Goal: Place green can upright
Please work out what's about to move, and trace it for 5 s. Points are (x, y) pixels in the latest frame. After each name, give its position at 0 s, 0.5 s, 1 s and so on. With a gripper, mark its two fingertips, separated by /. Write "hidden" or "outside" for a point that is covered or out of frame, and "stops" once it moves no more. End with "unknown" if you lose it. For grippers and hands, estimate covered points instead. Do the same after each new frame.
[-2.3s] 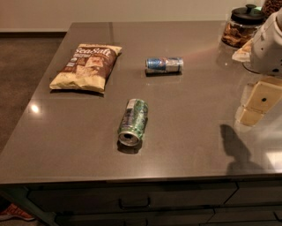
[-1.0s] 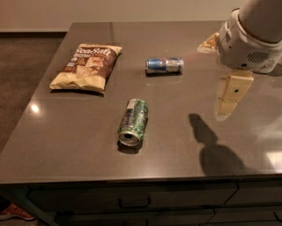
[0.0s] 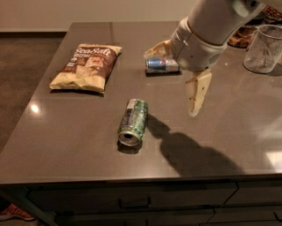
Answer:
green soda can: (133, 122) (133, 122) (133, 122) (133, 122) (133, 122) (133, 122) (133, 122) (133, 122) (130, 121) (126, 117) (126, 109)
robot gripper: (145, 56)/(193, 115) (137, 64)/(191, 117) (127, 71)/(187, 119) (113, 88)/(179, 125) (106, 99)/(174, 129) (100, 110)/(168, 135) (96, 117)/(164, 138) (96, 122)/(158, 139) (104, 124)/(146, 137) (108, 122)/(137, 132) (107, 110)/(134, 125)

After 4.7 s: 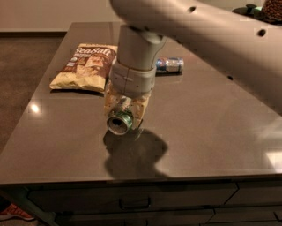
green soda can: (125, 113) (127, 107) (128, 103) (132, 103) (134, 103) (135, 101) (137, 95) (140, 92) stops
robot gripper: (106, 117)/(134, 129) (108, 106)/(133, 124) (111, 95)/(130, 120) (117, 91)/(131, 119) (119, 90)/(131, 119) (122, 87)/(131, 116) (127, 79)/(133, 108) (132, 74)/(134, 102) (135, 73)/(133, 100) (139, 73)/(132, 97) (140, 75)/(131, 97)

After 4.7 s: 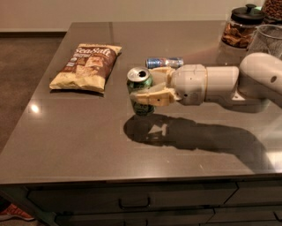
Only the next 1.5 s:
robot gripper: (140, 73)/(131, 97) (141, 76)/(131, 98) (141, 78)/(131, 99) (141, 80)/(130, 100)

